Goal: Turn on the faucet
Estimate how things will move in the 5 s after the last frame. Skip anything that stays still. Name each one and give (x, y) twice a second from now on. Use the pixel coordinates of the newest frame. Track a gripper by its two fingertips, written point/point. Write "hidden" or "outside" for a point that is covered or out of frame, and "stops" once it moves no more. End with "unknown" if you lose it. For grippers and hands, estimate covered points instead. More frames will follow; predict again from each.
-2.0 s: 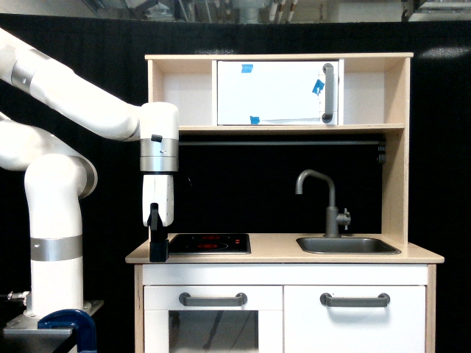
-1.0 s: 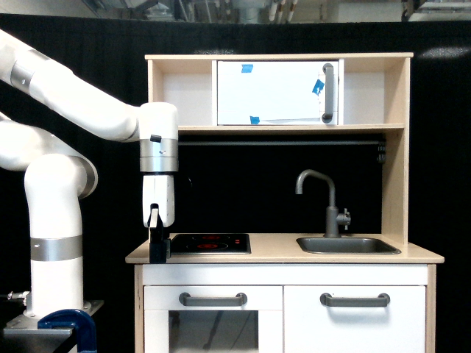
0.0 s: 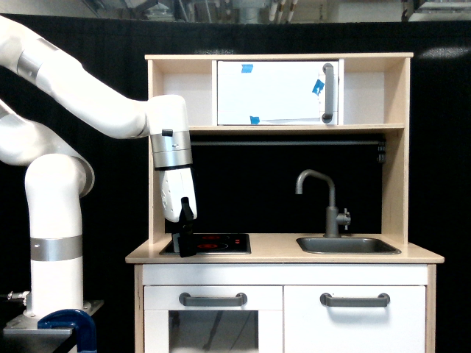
gripper: (180, 243)/(192, 250) (198, 228)/(223, 235) (215, 219)/(249, 226) (229, 218)/(267, 225) (234, 218)/(272, 223) (230, 210)/(268, 213) (228, 208)/(267, 210) (230, 207)/(268, 208) (236, 196)/(273, 198) (243, 184)/(278, 185) (250, 175)/(283, 176)

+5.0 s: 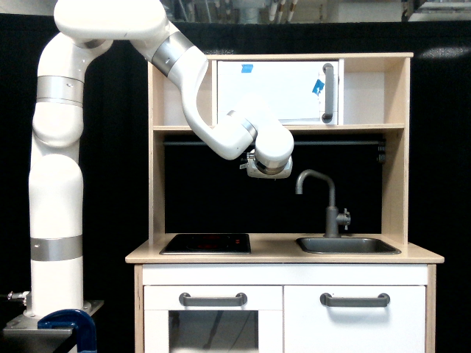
gray curved faucet spout: (318, 186) (318, 186) (318, 186) (318, 186) (318, 186) (318, 186) (319, 186) (322, 187) (325, 187) (329, 187) (333, 188)
gripper: (250, 175)/(283, 176) (255, 177)/(287, 178) (257, 180)/(289, 181) (258, 182)/(289, 183) (261, 183)/(292, 184) (266, 183)/(296, 184) (269, 183)/(300, 184) (274, 182)/(306, 184) (282, 182)/(314, 183) (290, 182)/(322, 183) (297, 182)/(329, 183)

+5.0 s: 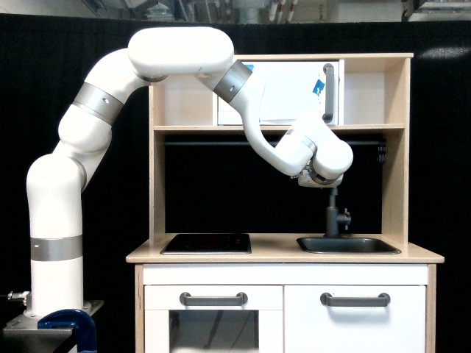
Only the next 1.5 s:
gripper: (297, 182)/(329, 183) (299, 182)/(331, 183) (292, 180)/(324, 181) (283, 183)/(317, 184)

